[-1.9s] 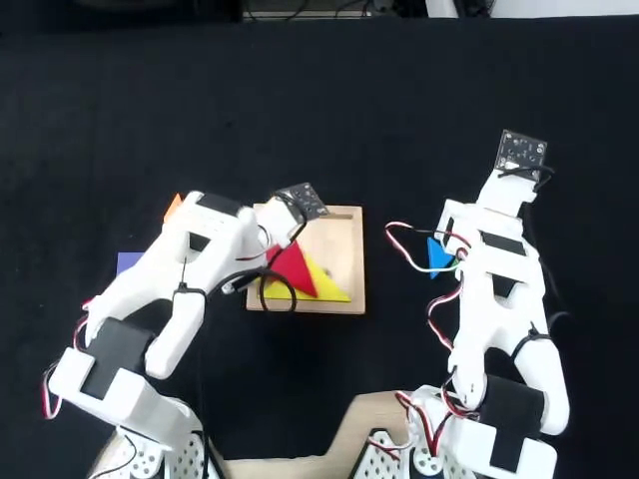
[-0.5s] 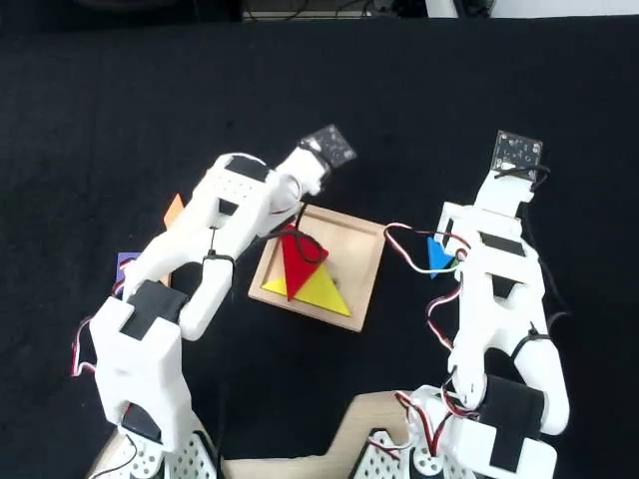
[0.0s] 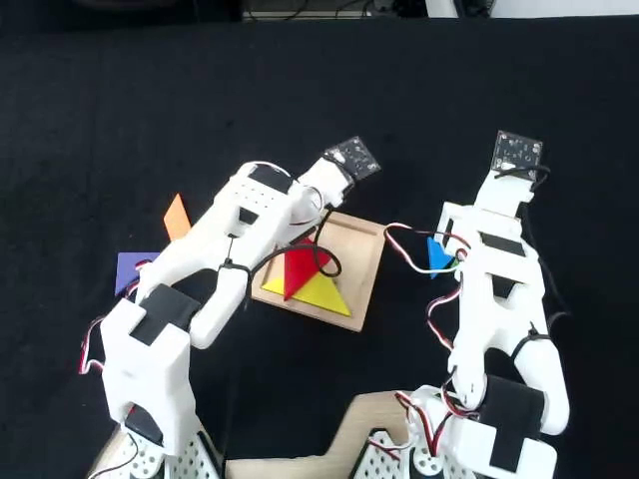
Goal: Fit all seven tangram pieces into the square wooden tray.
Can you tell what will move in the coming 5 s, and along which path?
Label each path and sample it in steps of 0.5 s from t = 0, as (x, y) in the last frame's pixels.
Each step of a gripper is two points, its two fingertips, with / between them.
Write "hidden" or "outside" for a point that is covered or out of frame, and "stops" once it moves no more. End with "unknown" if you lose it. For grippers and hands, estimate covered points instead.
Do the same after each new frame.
square wooden tray: (316, 264) (316, 264) (316, 264) (317, 264) (318, 264) (318, 260) (304, 261) stops
large red triangle: (301, 262) hidden hidden (294, 249) hidden (291, 247) (272, 259) stops
left gripper: (289, 232)/(298, 241) (297, 251)/(306, 260) (301, 263)/(310, 272) (295, 250)/(304, 257) (302, 247)/(310, 255) (295, 228)/(304, 235) (270, 219)/(279, 228) (221, 202)/(233, 210) (166, 183)/(183, 190) (147, 206)/(172, 207) (128, 229)/(161, 225)
right gripper: (490, 251)/(478, 249) (490, 251)/(478, 249) (490, 251)/(478, 249) (494, 252)/(482, 249) (501, 255)/(489, 251) (501, 255)/(489, 251) (501, 255)/(489, 251) (499, 255)/(487, 251) (495, 253)/(483, 249) (478, 252)/(466, 250) (461, 250)/(449, 250)

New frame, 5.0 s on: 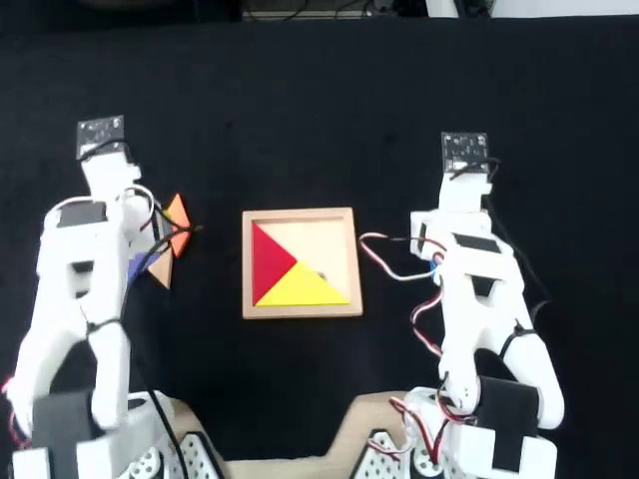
left gripper: (128, 229)/(161, 225) (148, 228)/(181, 215) (150, 226)/(177, 216) (150, 223)/(173, 213) (146, 219)/(172, 204) (149, 227)/(171, 212) (153, 232)/(170, 220) (140, 231)/(159, 218) (140, 228)/(159, 215) (146, 228)/(161, 215) (147, 226)/(162, 212)

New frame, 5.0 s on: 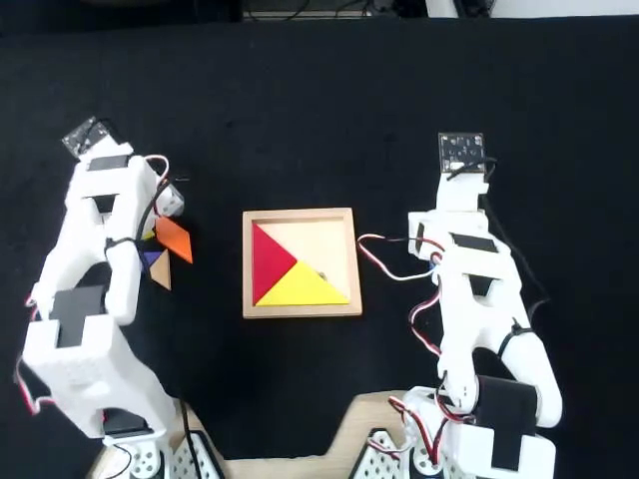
left gripper: (147, 226)/(162, 212) (72, 198)/(88, 184) (48, 304)/(62, 294) (70, 320)/(82, 311) (84, 330)/(95, 322) stops
right gripper: (459, 250)/(447, 250) (455, 249)/(443, 249) (372, 221)/(360, 225) (290, 216)/(278, 223) (223, 218)/(212, 230) (196, 229)/(185, 246) (198, 220)/(184, 240) (198, 221)/(183, 243) stops

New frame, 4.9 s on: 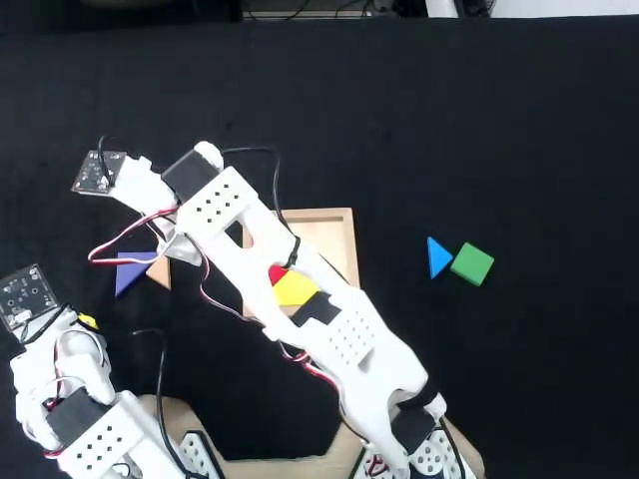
large yellow triangle: (301, 289) (301, 289) (301, 289) (301, 289) (301, 289) (301, 289) (301, 289) (304, 290) (313, 291) stops
orange parallelogram: hidden hidden hidden hidden hidden hidden hidden (182, 244) hidden hidden (221, 234)
right gripper: (196, 222)/(181, 243) (185, 232)/(172, 255) (177, 239)/(165, 262) (180, 233)/(168, 255) (185, 227)/(173, 249) (182, 223)/(171, 245) (190, 230)/(179, 251) (208, 227)/(196, 246) (235, 215)/(217, 232) (231, 215)/(212, 231) (213, 223)/(196, 241)

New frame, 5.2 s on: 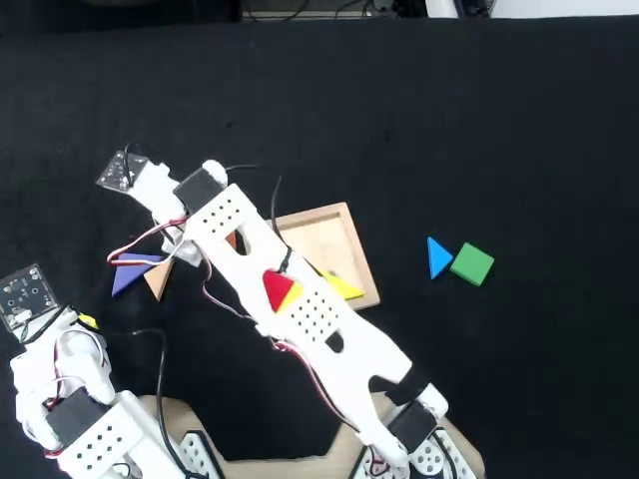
orange parallelogram: (221, 234) (221, 234) hidden hidden hidden hidden hidden (308, 162) (350, 212) (355, 246) (347, 263)
left gripper: (83, 328)/(94, 320) (83, 328)/(94, 320) (83, 328)/(94, 320) (83, 328)/(94, 320) (83, 328)/(94, 320) (83, 328)/(94, 320) (83, 328)/(94, 320) (83, 326)/(95, 318) (90, 314)/(108, 308) (115, 280)/(146, 270) (125, 266)/(161, 255)
right gripper: (203, 228)/(187, 247) (207, 226)/(191, 245) (224, 220)/(208, 237) (225, 220)/(211, 236) (233, 215)/(218, 231) (241, 210)/(226, 226) (254, 192)/(239, 207) (306, 160)/(286, 171) (361, 204)/(339, 212) (366, 239)/(344, 246) (358, 257)/(336, 264)

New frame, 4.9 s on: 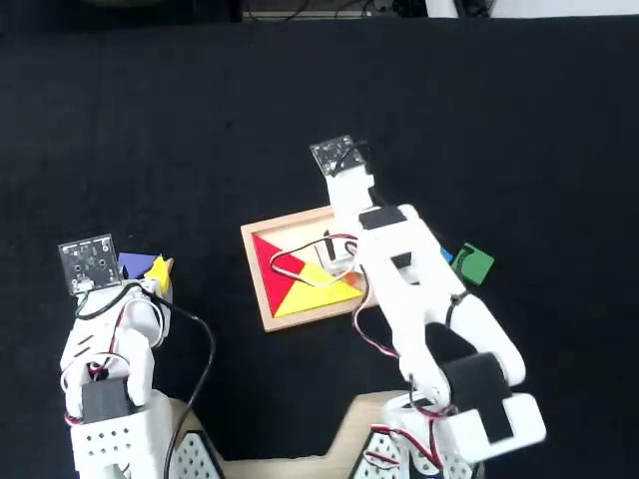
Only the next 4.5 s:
right gripper: (357, 256)/(335, 263) (358, 257)/(336, 265) (361, 256)/(339, 264) (373, 252)/(348, 259) (365, 252)/(341, 261) (345, 245)/(325, 255) (345, 251)/(328, 260) (344, 245)/(329, 254) (333, 229)/(318, 239) (303, 223)/(289, 233)

